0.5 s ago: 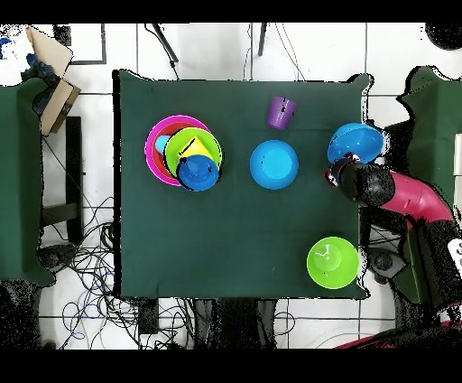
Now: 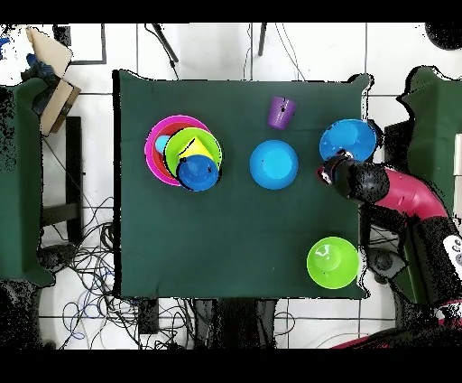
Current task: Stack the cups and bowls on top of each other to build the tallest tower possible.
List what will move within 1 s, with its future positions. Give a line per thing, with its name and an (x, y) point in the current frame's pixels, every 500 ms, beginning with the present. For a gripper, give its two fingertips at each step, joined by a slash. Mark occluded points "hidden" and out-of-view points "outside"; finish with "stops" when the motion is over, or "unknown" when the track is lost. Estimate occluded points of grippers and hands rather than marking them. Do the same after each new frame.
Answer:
blue plastic bowl: (348, 143) (335, 133) (317, 129)
gripper: (326, 161)/(327, 160) (314, 149)/(314, 149) (299, 147)/(299, 147)

